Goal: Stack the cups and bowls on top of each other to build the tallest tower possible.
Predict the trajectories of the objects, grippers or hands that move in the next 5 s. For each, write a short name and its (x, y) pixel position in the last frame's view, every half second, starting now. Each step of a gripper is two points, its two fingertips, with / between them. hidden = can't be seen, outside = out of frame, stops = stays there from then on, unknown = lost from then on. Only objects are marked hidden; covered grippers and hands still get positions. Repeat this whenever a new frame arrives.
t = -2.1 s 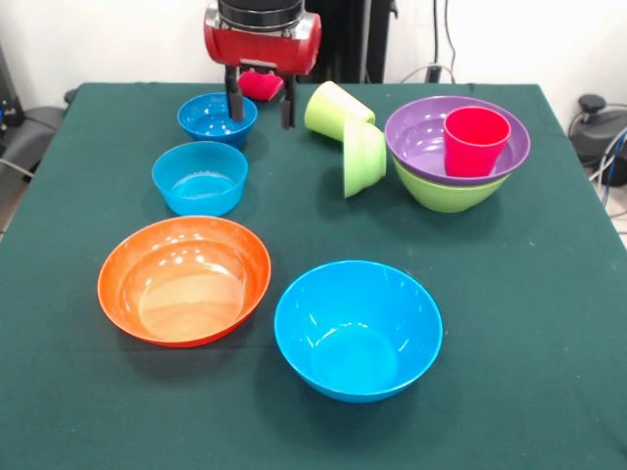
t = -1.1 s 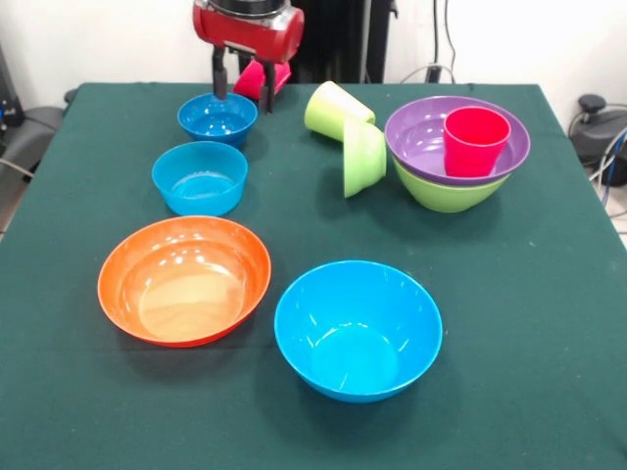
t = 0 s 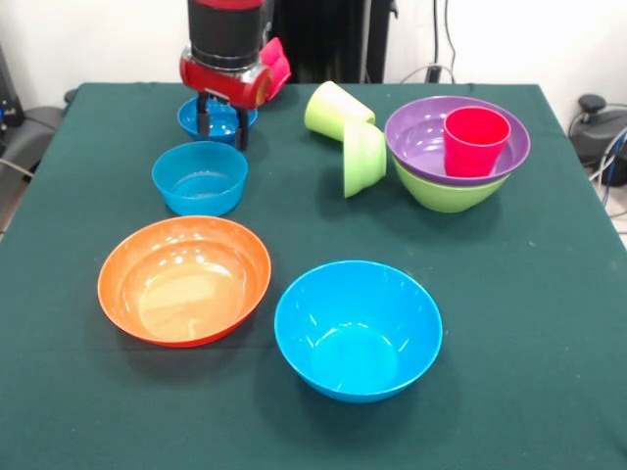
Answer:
small dark blue bowl: (218, 120) (221, 117) (221, 117) (231, 114) (245, 110) (244, 104) (226, 117) (217, 121) stops
gripper: (237, 147)/(210, 137) (239, 133)/(213, 122) (234, 121)/(210, 108) (250, 129)/(227, 117) (263, 128)/(241, 117) (252, 120)/(229, 107) (231, 109)/(208, 95) (212, 97)/(189, 82) (221, 107)/(197, 94) (250, 122)/(225, 110) (263, 128)/(239, 117)

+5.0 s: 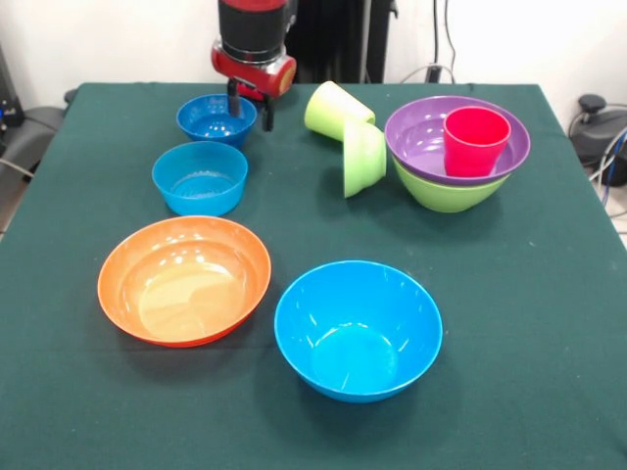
small dark blue bowl: (217, 121) (220, 119) (240, 110) (225, 118) (216, 122) (203, 122) (187, 121) (179, 112) (192, 91) (236, 69) (298, 76)
gripper: (263, 128)/(239, 117) (269, 134)/(246, 123) (270, 139)/(246, 127) (263, 137)/(239, 125) (250, 137)/(226, 124) (237, 141)/(213, 128) (213, 138)/(210, 136) (204, 132)/(204, 132) (221, 109)/(221, 109) (263, 80)/(263, 80) (344, 100)/(344, 100)

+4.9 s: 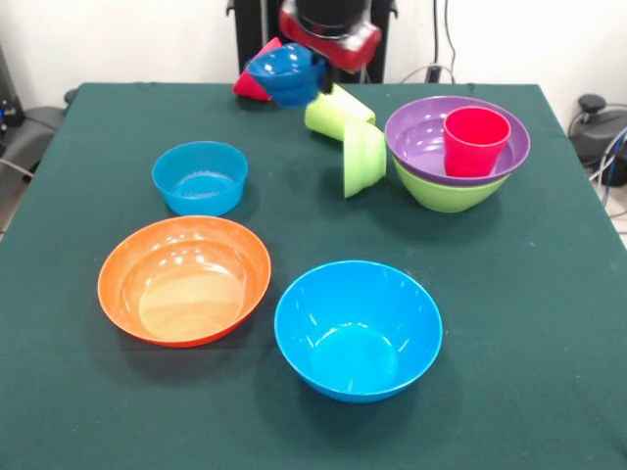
small dark blue bowl: (288, 74) (338, 84) (360, 65) (350, 55) (367, 81) (392, 85) (403, 72) (421, 79) (461, 103) (471, 108) (456, 102)
small green bowl: (363, 158) (362, 162) (359, 171) stops
gripper: (330, 94)/(330, 94) (385, 113)/(385, 113) (390, 85)/(390, 85) (383, 80)/(383, 80) (402, 108)/(402, 108) (430, 117)/(430, 117) (438, 96)/(438, 96) (455, 101)/(455, 101) (502, 132)/(502, 132) (506, 135)/(506, 135) (480, 129)/(480, 129)

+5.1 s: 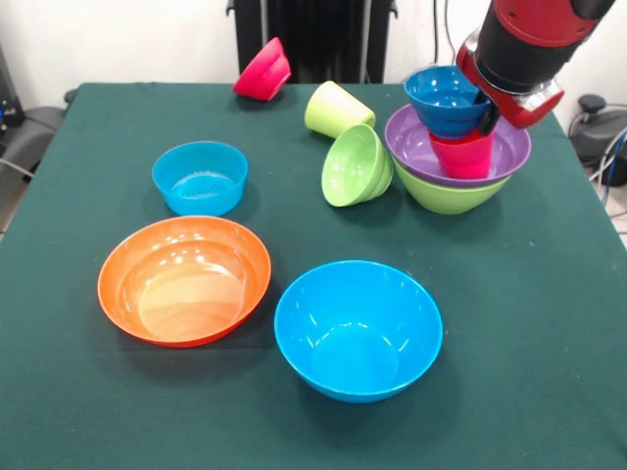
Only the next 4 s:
small dark blue bowl: (452, 101) (458, 101) (469, 101) (473, 101) (463, 105) (470, 112) (476, 112) stops
gripper: (479, 129)/(479, 129) (486, 127)/(486, 127) (501, 127)/(501, 127) (503, 128)/(503, 128) (490, 131)/(484, 125) (492, 155)/(468, 129) (490, 158)/(466, 133) (490, 156)/(466, 130) (495, 127)/(469, 101)

